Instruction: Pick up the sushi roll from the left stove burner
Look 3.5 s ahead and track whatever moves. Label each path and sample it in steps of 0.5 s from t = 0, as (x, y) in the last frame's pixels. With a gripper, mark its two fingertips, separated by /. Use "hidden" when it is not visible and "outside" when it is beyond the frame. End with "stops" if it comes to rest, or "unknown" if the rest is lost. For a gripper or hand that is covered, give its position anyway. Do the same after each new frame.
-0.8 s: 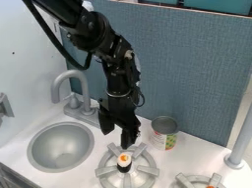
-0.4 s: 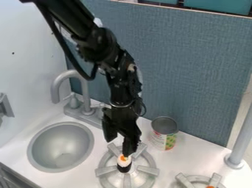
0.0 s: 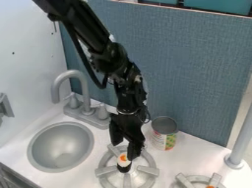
sushi roll: (124, 163) (124, 163) (124, 163) (124, 162) (123, 154) (119, 144) (114, 138) (110, 134)
black robot gripper: (117, 144)/(132, 159) (120, 151)/(135, 164) (122, 156)/(135, 166) (123, 156)/(133, 164) (122, 149)/(131, 156) (118, 140)/(126, 146) (112, 134)/(120, 139) (108, 130)/(116, 134)

